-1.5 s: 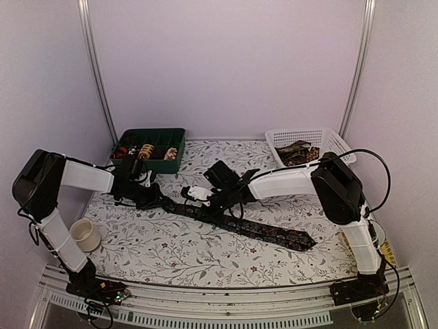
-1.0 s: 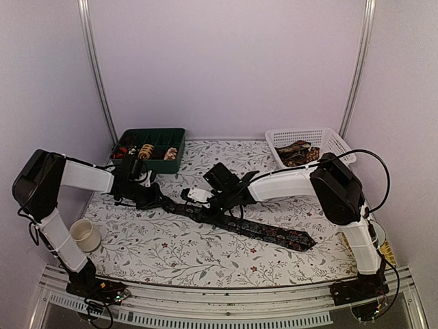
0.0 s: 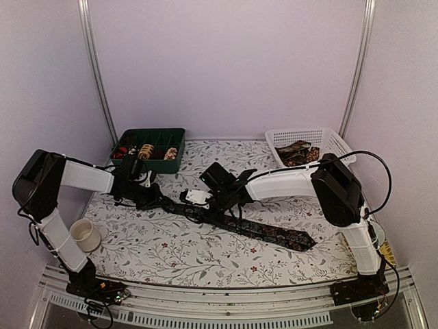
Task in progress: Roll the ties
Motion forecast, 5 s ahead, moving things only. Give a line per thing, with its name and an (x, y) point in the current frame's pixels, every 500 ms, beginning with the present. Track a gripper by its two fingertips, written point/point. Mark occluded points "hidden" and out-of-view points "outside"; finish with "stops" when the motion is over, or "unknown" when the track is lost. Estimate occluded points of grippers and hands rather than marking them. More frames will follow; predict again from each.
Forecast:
dark floral tie: (241, 227) (241, 227) (241, 227) (241, 227) (239, 228) (238, 229) (238, 230) (234, 228) stops
robot's left gripper: (165, 204)/(167, 203) (165, 204)/(167, 203) (165, 204)/(167, 203) (164, 204)/(167, 203) (163, 203)/(165, 202) (162, 203)/(164, 202) (161, 203)/(163, 202) (158, 203)/(160, 202) (156, 198)/(158, 198) (157, 200)/(159, 201) (161, 202)/(164, 203)
robot's right gripper: (203, 216)/(203, 215) (202, 217)/(205, 210) (203, 217)/(204, 213) (203, 215)/(203, 215) (199, 217)/(199, 217) (198, 220)/(198, 219) (197, 222)/(197, 221) (197, 230)/(199, 218) (204, 217)/(212, 204) (225, 204)/(238, 198) (231, 203)/(245, 200)

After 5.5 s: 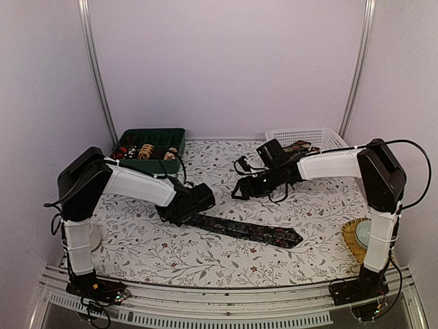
dark floral tie: (238, 229) (237, 229) (237, 229) (237, 229) (237, 229) (237, 229) (236, 228) (235, 228) (232, 227) stops
robot's left gripper: (166, 207)/(168, 209) (162, 207)/(164, 209) (163, 208)/(165, 210) (163, 208)/(165, 210) (164, 208)/(166, 210) (162, 208)/(163, 210) (167, 210)/(170, 212) (168, 208)/(176, 215) (171, 197)/(187, 207) (144, 201)/(160, 198) (153, 207)/(164, 200)
robot's right gripper: (233, 196)/(247, 194) (233, 196)/(247, 194) (236, 220)/(245, 220) (236, 223)/(244, 223) (237, 227)/(245, 227) (239, 231)/(249, 230) stops

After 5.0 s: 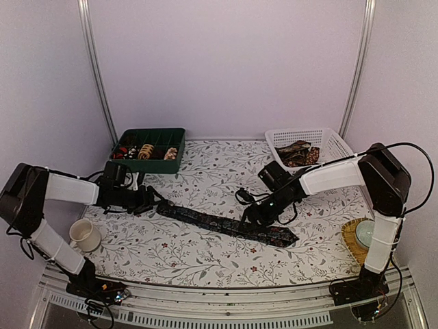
dark floral tie: (229, 226) (229, 226) (229, 226) (230, 223) (231, 219) (234, 219) (235, 219) (238, 219) stops
robot's left gripper: (153, 207)/(164, 200) (154, 211)/(164, 205) (161, 208)/(171, 204) (167, 208)/(173, 206) (171, 208)/(174, 207) (174, 206)/(177, 206) (174, 205)/(178, 206) (175, 206)/(184, 211) (180, 208)/(194, 215) (182, 196)/(202, 205) (151, 198)/(162, 197)
robot's right gripper: (240, 230)/(249, 228) (240, 230)/(249, 228) (240, 230)/(249, 228) (243, 226)/(253, 224) (245, 223)/(256, 219) (244, 221)/(256, 218) (243, 208)/(255, 206) (244, 210)/(256, 208) (244, 210)/(256, 208) (243, 206)/(255, 205) (207, 179)/(217, 180)

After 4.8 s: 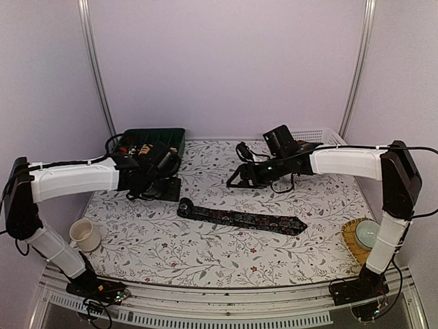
robot's left gripper: (162, 191)/(179, 193) (158, 201)/(166, 200) (172, 204)/(176, 203) (180, 199)/(182, 199) (185, 199)/(186, 199) (188, 202)/(188, 202) (189, 202)/(190, 201) (178, 205)/(187, 202) (185, 211)/(193, 207) (189, 209)/(194, 206) (189, 209)/(191, 207)
robot's right gripper: (226, 186)/(238, 187) (183, 191)/(192, 193) (185, 205)/(193, 207) (183, 206)/(191, 209) (184, 206)/(192, 209) (188, 207)/(197, 211) (190, 208)/(195, 210) (196, 208)/(200, 210) stops

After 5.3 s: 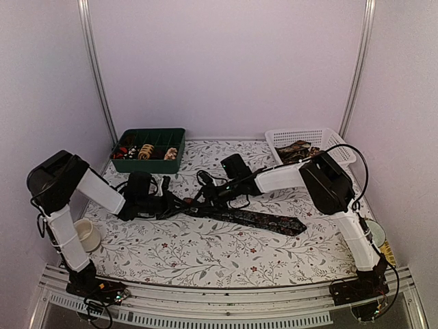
robot's left gripper: (185, 207)/(187, 205) (182, 201)/(184, 201) (185, 196)/(188, 197) (190, 196)/(192, 198) (197, 197)/(204, 200) (208, 200)/(217, 203) (196, 172)/(212, 174) (178, 193)/(190, 191) (187, 195)/(196, 191) (191, 198)/(200, 194) (195, 203)/(203, 198)
robot's right gripper: (193, 205)/(202, 209) (211, 192)/(223, 196) (233, 207)/(246, 206) (232, 207)/(245, 206) (233, 207)/(244, 207) (235, 206)/(245, 207) (233, 198)/(244, 200) (203, 174)/(211, 177) (199, 192)/(207, 195) (202, 197)/(210, 200) (205, 198)/(212, 202)

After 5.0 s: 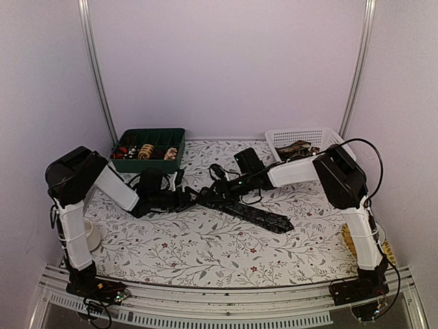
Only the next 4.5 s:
dark floral tie: (244, 212) (244, 211) (244, 210) (244, 210) (242, 207) (240, 202) (242, 203) (245, 205) (254, 210) (259, 213)
robot's left gripper: (195, 202)/(203, 198) (193, 198)/(202, 194) (198, 194)/(206, 191) (204, 193)/(208, 191) (205, 193)/(207, 192) (200, 187)/(203, 186) (203, 182)/(207, 183) (208, 182)/(212, 184) (222, 189)/(225, 192) (230, 192)/(236, 199)
robot's right gripper: (205, 199)/(212, 202) (206, 198)/(213, 201) (207, 198)/(214, 202) (208, 198)/(215, 202) (211, 200)/(219, 205) (239, 177)/(248, 180) (246, 195)/(258, 196) (247, 203)/(258, 204) (254, 202)/(268, 205) (265, 180)/(279, 185)

